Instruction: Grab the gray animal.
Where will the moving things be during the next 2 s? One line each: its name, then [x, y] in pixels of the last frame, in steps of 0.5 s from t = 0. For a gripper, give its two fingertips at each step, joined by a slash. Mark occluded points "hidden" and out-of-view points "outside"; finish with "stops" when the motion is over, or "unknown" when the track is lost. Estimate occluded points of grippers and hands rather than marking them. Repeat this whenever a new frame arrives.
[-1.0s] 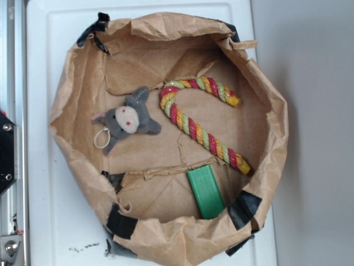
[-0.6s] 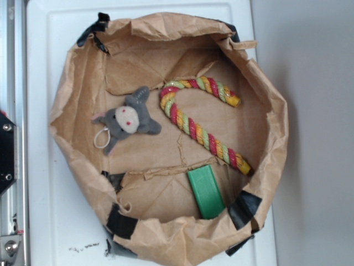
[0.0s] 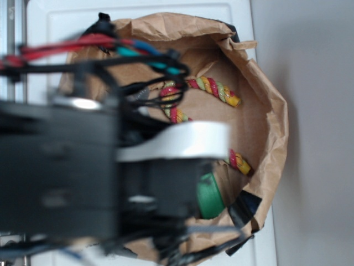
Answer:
black robot gripper: [136, 208]/[136, 150] [165, 179]/[165, 119] [148, 146]/[148, 89] [137, 133]/[135, 85] [129, 132]/[126, 98]

